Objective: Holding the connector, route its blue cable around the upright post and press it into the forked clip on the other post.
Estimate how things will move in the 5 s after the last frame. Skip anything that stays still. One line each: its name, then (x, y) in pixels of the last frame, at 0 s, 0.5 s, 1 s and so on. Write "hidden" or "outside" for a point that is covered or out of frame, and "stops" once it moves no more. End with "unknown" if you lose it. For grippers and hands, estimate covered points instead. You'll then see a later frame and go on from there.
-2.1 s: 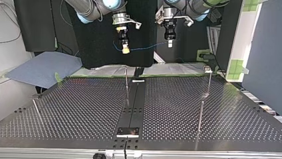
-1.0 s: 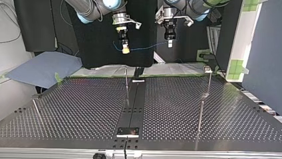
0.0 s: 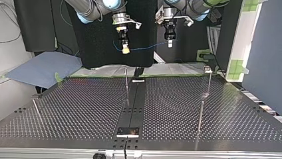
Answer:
thin blue cable: (145, 47) (145, 47) (145, 46) (145, 46) (146, 46) (148, 57) (155, 64) (162, 70) (171, 80) (178, 89) (182, 102)
robot's left gripper: (170, 46) (170, 46) (170, 46) (166, 42) (163, 40) (168, 49) (178, 61) (197, 77) (214, 88) (225, 102) (232, 120)
robot's right gripper: (126, 51) (125, 50) (125, 49) (125, 49) (125, 49) (128, 60) (132, 70) (132, 73) (135, 80) (137, 90) (141, 98)

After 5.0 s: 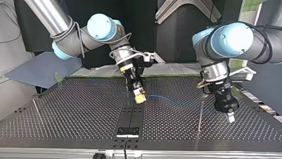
thin blue cable: (182, 102) (185, 106) (183, 106) (180, 107) (176, 108) (175, 105) (175, 101) (174, 101) (172, 98) (171, 96) (169, 94)
robot's left gripper: (232, 120) (233, 124) (231, 125) (226, 125) (219, 121) (215, 116) (211, 113) (204, 109) stops
robot's right gripper: (141, 98) (144, 101) (145, 101) (143, 103) (141, 100) (143, 97) (145, 90) (145, 86) (146, 76) (145, 69) (141, 66)

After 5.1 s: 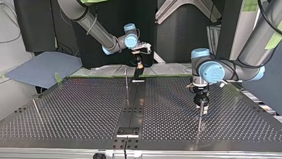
thin blue cable: (169, 94) (167, 91) (165, 91) (163, 92) (163, 92) (162, 92) (162, 90) (161, 86) stops
robot's left gripper: (202, 110) (201, 110) (200, 109) (200, 109) (199, 109) (199, 109) (199, 109) (198, 109) (198, 109) (192, 104) (188, 90)
robot's right gripper: (140, 65) (134, 61) (129, 61) (124, 62) (123, 63) (122, 66) (118, 64) (117, 55) (116, 53) (114, 56) (115, 56)

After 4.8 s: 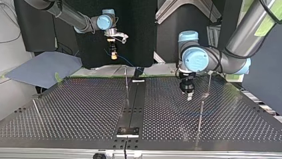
thin blue cable: (161, 87) (162, 87) (163, 87) (164, 87) (166, 87) stops
robot's left gripper: (187, 96) (191, 80) (204, 81) (219, 88) (210, 97) (209, 97) (209, 96) (216, 93) (210, 96) (198, 104) (178, 111)

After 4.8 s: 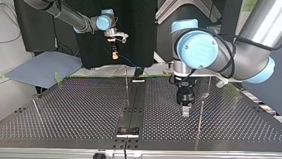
robot's left gripper: (187, 110) (172, 105) (181, 105) (183, 110) (183, 114) (183, 114) (179, 107) (178, 102) (174, 93) (168, 85) (163, 81)

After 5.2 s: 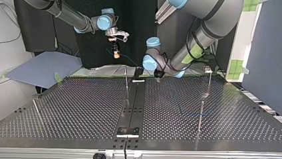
thin blue cable: (169, 87) (170, 87) (170, 86) (171, 86) (172, 85) (173, 85) stops
robot's left gripper: (160, 79) (152, 74) (146, 73) (142, 70) (137, 67) stops

